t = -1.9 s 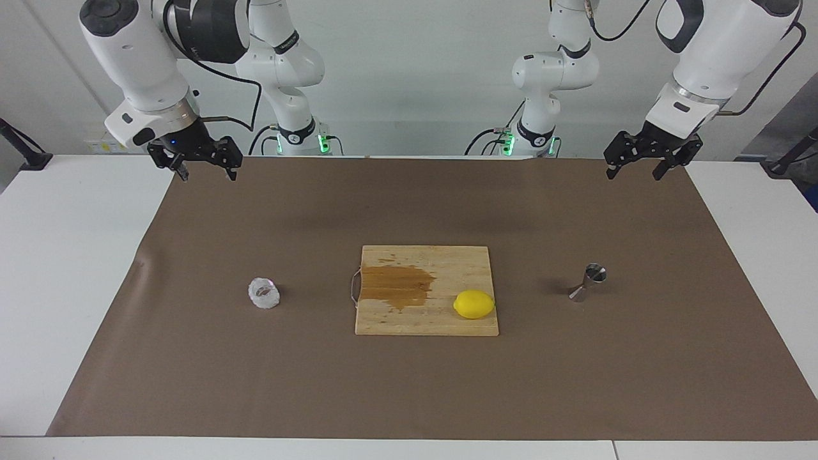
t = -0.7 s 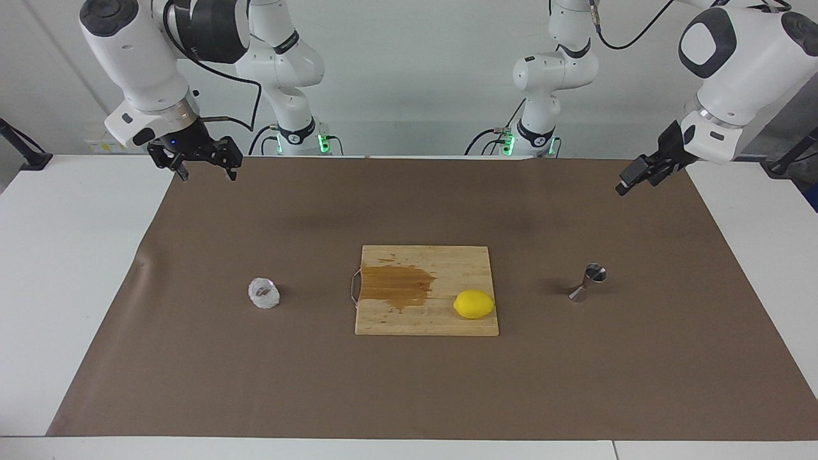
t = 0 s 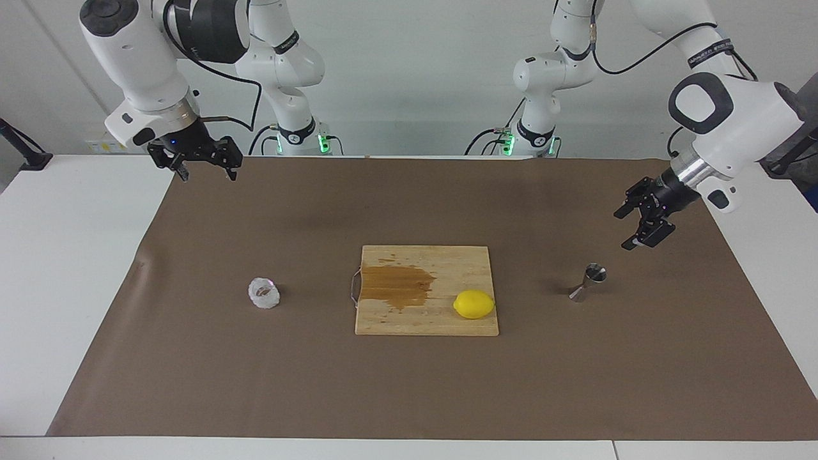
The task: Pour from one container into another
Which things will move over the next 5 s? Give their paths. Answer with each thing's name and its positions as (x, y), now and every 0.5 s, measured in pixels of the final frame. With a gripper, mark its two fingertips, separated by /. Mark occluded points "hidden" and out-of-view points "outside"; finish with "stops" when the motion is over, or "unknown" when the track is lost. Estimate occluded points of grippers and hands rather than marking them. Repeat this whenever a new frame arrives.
robot's left gripper: (627, 246)/(620, 217) (636, 263)/(606, 236) (637, 266)/(600, 247) (615, 265)/(577, 250) (615, 267)/(578, 255) (609, 269)/(573, 259) (615, 277)/(577, 268) (616, 278)/(578, 269) (610, 280)/(581, 272) stops

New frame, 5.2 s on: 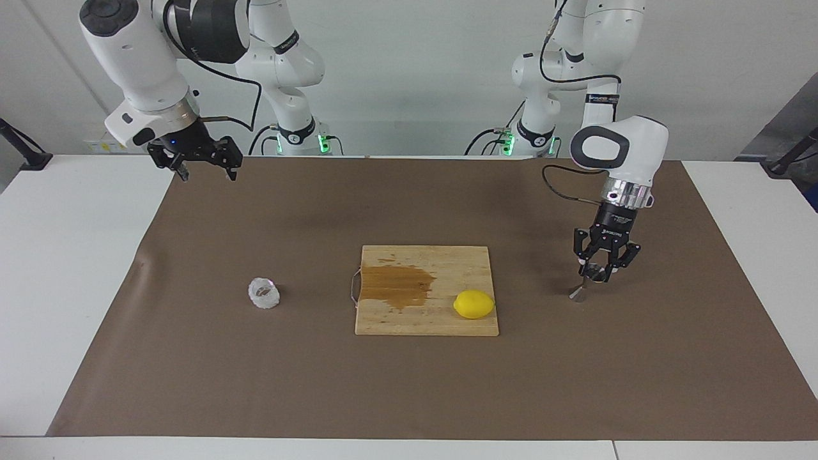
metal jigger: (587, 282) (588, 284) (589, 286) (556, 284) (500, 271) (458, 255) (441, 258) (404, 271) (386, 269) (381, 266) (379, 264)
robot's left gripper: (606, 280)/(585, 275) (606, 280)/(585, 275) (605, 284)/(583, 277) (575, 282)/(553, 271) (510, 266)/(490, 252) (469, 250)/(453, 234) (437, 257)/(423, 242) (411, 267)/(398, 254) (391, 265)/(380, 251) (383, 261)/(373, 247) (382, 260)/(373, 246)

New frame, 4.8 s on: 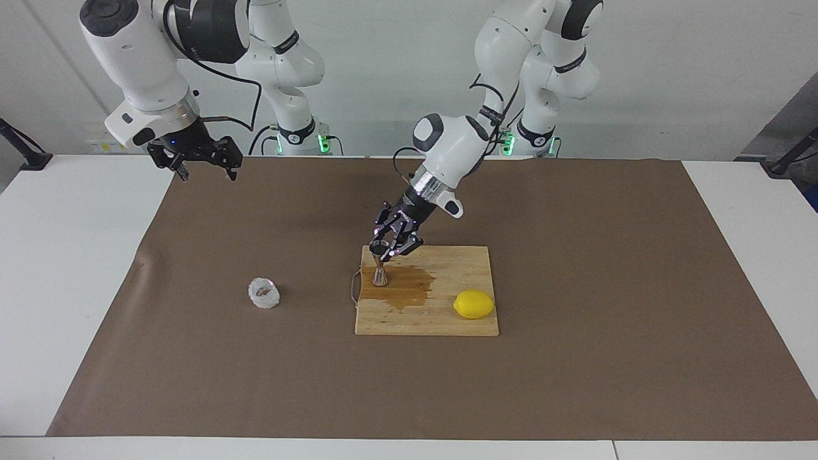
robot's left gripper: (382, 260)/(373, 246) (383, 260)/(373, 246) (390, 263)/(372, 238) (394, 261)/(375, 235) (389, 251)/(376, 222) (408, 247)/(405, 219) (437, 256)/(439, 231) (473, 265)/(483, 241) (508, 248)/(534, 232) (584, 227)/(618, 220) (637, 212)/(673, 210)
robot's right gripper: (188, 177)/(232, 177) (188, 177)/(232, 177) (188, 177)/(232, 177) (188, 177)/(232, 177) (188, 177)/(232, 177) (187, 181)/(232, 176) (177, 206)/(220, 186) (189, 251)/(219, 220) (218, 290)/(240, 257) (242, 300)/(260, 267) (254, 310)/(269, 278)

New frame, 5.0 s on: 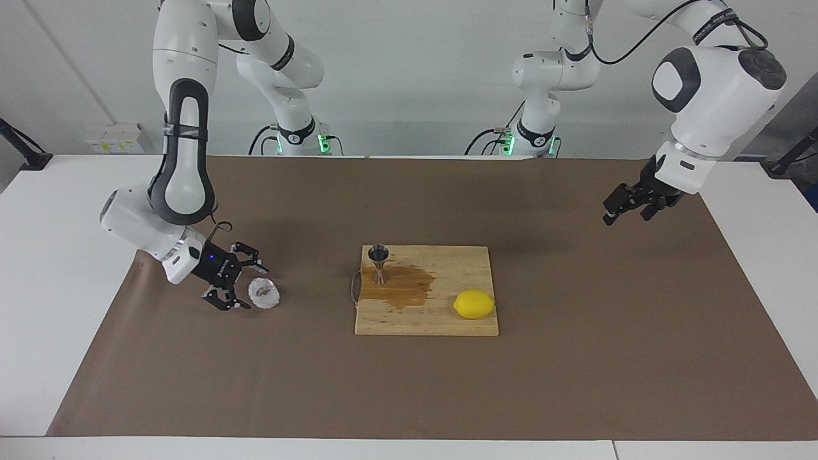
small clear glass cup: (263, 293) (263, 293) (263, 293) (265, 293) (287, 278) (326, 249) (348, 247) (352, 251) (357, 256) stops
robot's left gripper: (636, 213)/(672, 210) (643, 188)/(685, 188) (621, 176)/(666, 179) stops
robot's right gripper: (254, 310)/(269, 278) (264, 314)/(278, 282) (265, 313)/(279, 282) (269, 310)/(277, 291) (286, 306)/(294, 288) (327, 269)/(333, 251) (347, 266)/(347, 250) (357, 268)/(355, 253) (358, 274)/(354, 259) stops

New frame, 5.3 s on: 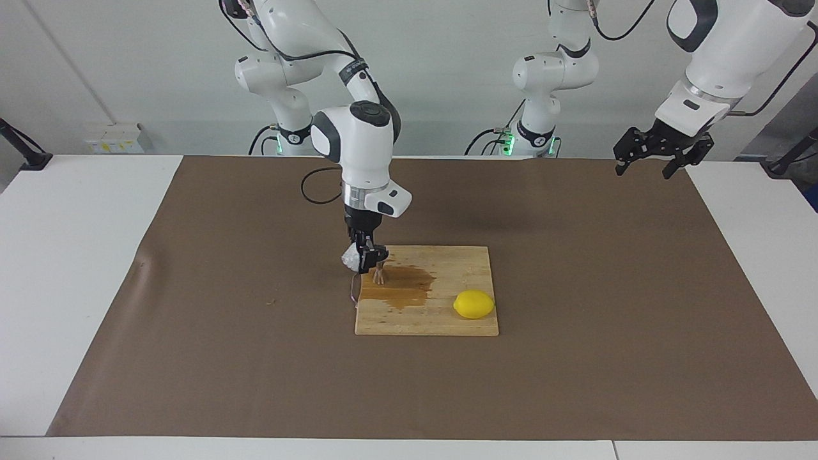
small clear glass cup: (358, 257) (358, 257) (358, 257) (357, 257) (358, 256) (357, 253) (343, 253) (309, 260) (274, 282) (269, 288) (264, 291)
robot's right gripper: (363, 273)/(357, 259) (363, 273)/(357, 259) (363, 273)/(357, 259) (361, 273)/(356, 260) (363, 272)/(359, 258) (366, 266)/(363, 251) (344, 271)/(344, 255) (297, 283)/(302, 267) (273, 301)/(280, 286) (268, 308)/(279, 286) (263, 296)/(280, 265)

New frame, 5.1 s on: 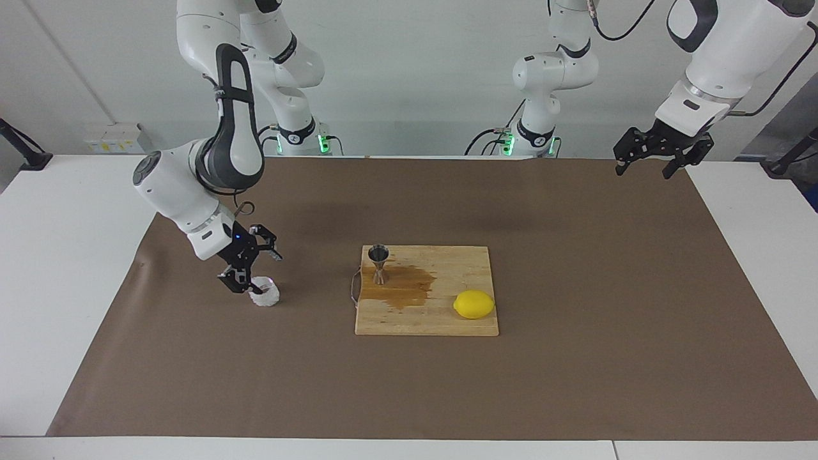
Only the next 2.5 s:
robot's right gripper: (261, 293)/(279, 262) (240, 257)/(267, 229) (233, 217)/(270, 201) (238, 177)/(278, 176) (212, 163)/(254, 164) (197, 164)/(239, 166)

